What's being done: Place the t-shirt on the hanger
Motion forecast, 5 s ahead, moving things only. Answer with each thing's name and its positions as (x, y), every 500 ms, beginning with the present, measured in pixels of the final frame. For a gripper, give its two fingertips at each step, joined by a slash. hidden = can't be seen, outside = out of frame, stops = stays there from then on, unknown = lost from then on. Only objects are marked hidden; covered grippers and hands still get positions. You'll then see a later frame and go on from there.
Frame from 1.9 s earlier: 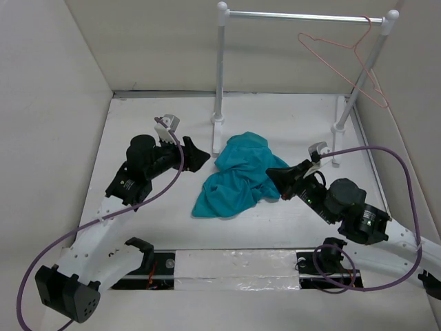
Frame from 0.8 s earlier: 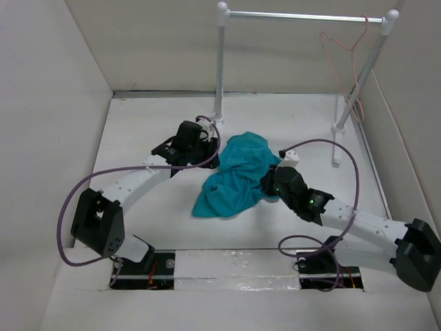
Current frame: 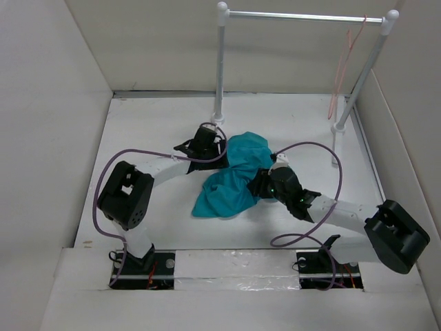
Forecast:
teal t-shirt: (241, 177) (241, 177) (242, 177) (242, 171) (226, 170) (211, 176) (216, 190) (221, 203) (221, 202) (223, 201) (230, 202)
robot's left gripper: (214, 166)/(228, 165) (215, 158)/(228, 159) (223, 159)/(226, 160) (217, 129)/(219, 129) (175, 70)/(178, 70) (228, 104)/(230, 104) (246, 144)/(248, 144) (254, 143)/(256, 143) (254, 143)/(255, 143) (250, 141)/(257, 142) (250, 158)/(257, 162)
robot's right gripper: (247, 184)/(255, 184) (239, 194)/(245, 193) (235, 195)/(235, 195) (245, 190)/(245, 190) (249, 169)/(249, 169) (256, 183)/(256, 183) (259, 184)/(272, 183) (245, 170)/(258, 166) (251, 156)/(262, 153) (261, 148)/(261, 148) (266, 145)/(266, 145)

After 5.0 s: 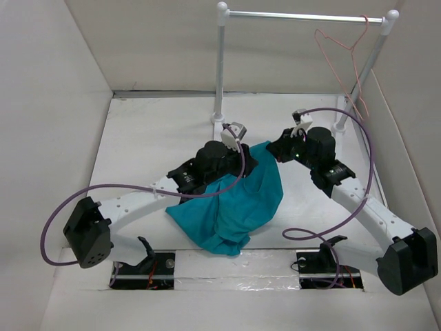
teal t-shirt: (231, 202) (233, 202) (234, 203) (234, 203) (234, 204) (234, 204) (234, 207) stops
pink wire hanger: (347, 66) (348, 65) (348, 64) (347, 65) (347, 65) (347, 65) (347, 65) (348, 65) (347, 65) (343, 63) (346, 54)
robot's left gripper: (249, 158)/(257, 161) (253, 158)/(260, 161) (250, 154)/(257, 157) (252, 154)/(260, 158) (256, 155)/(258, 156) (248, 157)/(250, 157) (251, 166)/(253, 167) (252, 174)/(254, 175) (257, 185)/(259, 186) stops
robot's right gripper: (266, 146)/(266, 146) (267, 146)/(267, 146) (273, 147)/(273, 147) (273, 152)/(273, 152) (274, 153)/(274, 153) (276, 157)/(276, 157) (288, 138)/(290, 138) (352, 62)/(371, 68) (363, 64)/(379, 69) (349, 69)/(362, 71) (340, 70)/(340, 70)

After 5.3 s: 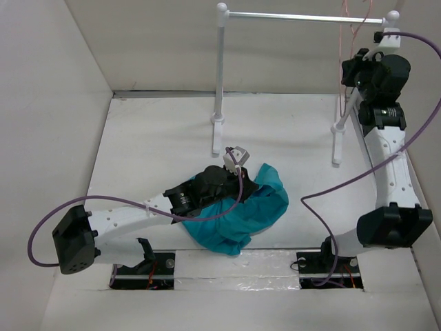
teal t-shirt: (236, 210) (234, 209) (232, 203) (226, 189) (226, 188) (225, 186) (224, 184) (227, 176) (243, 153) (254, 134) (251, 136)
pink wire hanger: (349, 48) (329, 83) (299, 124) (302, 177) (293, 184) (275, 172) (252, 162) (245, 147) (262, 129) (275, 116) (275, 119)
robot's left gripper: (257, 185)/(259, 186) (256, 170)/(258, 171) (256, 154)/(258, 155) (239, 128)/(241, 128) (243, 128)/(245, 129) (251, 133)/(253, 133) (254, 137)/(256, 138) (258, 149)/(260, 150) (254, 151)/(260, 155) (252, 132)/(261, 135) (248, 91)/(263, 90)
robot's right gripper: (345, 61)/(345, 61) (330, 91)/(330, 91) (303, 141)/(303, 141) (303, 189)/(303, 189) (294, 191)/(294, 191) (287, 172)/(287, 172) (253, 169)/(253, 169) (250, 153)/(250, 153) (267, 136)/(267, 136) (276, 132)/(276, 132) (275, 137)/(275, 137)

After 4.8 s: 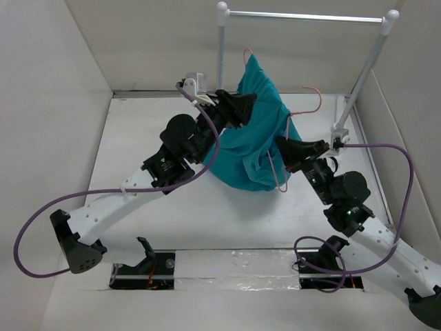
teal t-shirt: (252, 134) (250, 138) (248, 141) (250, 145) (241, 143) (238, 142) (238, 143) (238, 143) (236, 143) (237, 149) (240, 161)
pink wire hanger: (276, 117) (271, 122) (267, 125) (262, 120) (241, 108) (239, 105) (240, 106) (240, 108) (237, 104) (235, 107) (237, 121)
robot's left gripper: (242, 94)/(255, 94) (261, 97)/(279, 96) (271, 102)/(281, 101) (275, 109)/(277, 109) (246, 98)/(248, 97) (243, 95)/(245, 95) (243, 96)/(245, 95) (244, 97)/(245, 97) (240, 93)/(241, 92) (238, 89)/(239, 88) (241, 113)/(243, 112)
robot's right gripper: (276, 136)/(276, 136) (273, 138)/(273, 138) (266, 139)/(266, 139) (258, 144)/(258, 144) (261, 152)/(273, 146) (258, 161)/(258, 161) (246, 181)/(256, 176) (242, 173)/(253, 170) (242, 182)/(242, 182) (247, 210)/(247, 210) (250, 192)/(250, 192)

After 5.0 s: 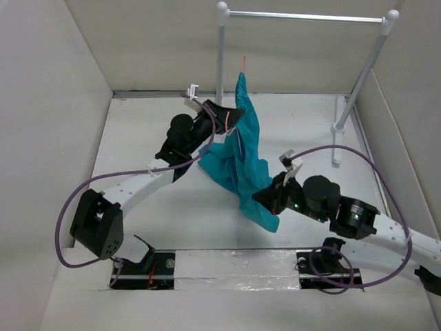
teal t-shirt: (240, 161) (235, 163) (237, 166) (238, 169) (238, 169) (240, 171) (243, 175) stops
pink wire hanger: (238, 121) (233, 129) (234, 132) (235, 136) (235, 135) (238, 141) (241, 150) stops
robot's left gripper: (242, 110)/(243, 109) (239, 118)/(240, 117) (240, 122)/(241, 121) (240, 127)/(241, 126) (240, 126)/(241, 126) (244, 134)/(245, 133) (246, 142)/(247, 141) stops
robot's right gripper: (252, 194)/(252, 194) (239, 187)/(251, 180) (242, 168)/(253, 162) (238, 157)/(247, 153) (243, 166)/(244, 165) (242, 145)/(242, 145) (251, 148)/(251, 148) (242, 164)/(253, 159) (258, 190)/(260, 189) (253, 202)/(262, 198) (251, 196)/(251, 196)

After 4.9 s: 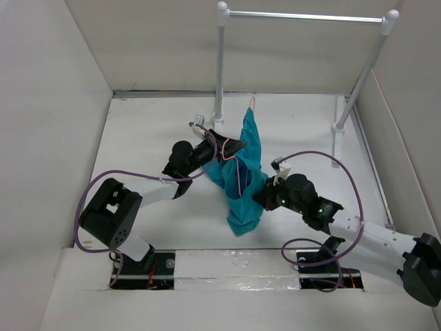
teal t-shirt: (243, 176) (242, 176) (241, 176) (241, 176) (240, 179) (236, 185) stops
pink wire hanger: (242, 150) (242, 150) (241, 149) (238, 147) (236, 149) (237, 155) (238, 157) (239, 159) stops
robot's left gripper: (245, 143)/(246, 142) (246, 143)/(246, 142) (244, 143)/(245, 142) (243, 140)/(244, 138) (243, 142)/(243, 141) (243, 148)/(244, 147) (244, 154)/(245, 152) (246, 153)/(246, 152) (246, 152)/(247, 151) (245, 155)/(245, 154) (244, 155)/(244, 154)
robot's right gripper: (252, 197)/(252, 197) (245, 198)/(253, 194) (232, 202)/(237, 197) (225, 200)/(235, 193) (220, 190)/(220, 190) (212, 184)/(212, 184) (213, 196)/(228, 185) (239, 212)/(239, 212) (227, 210)/(239, 205) (228, 202)/(235, 200) (234, 196)/(234, 196)

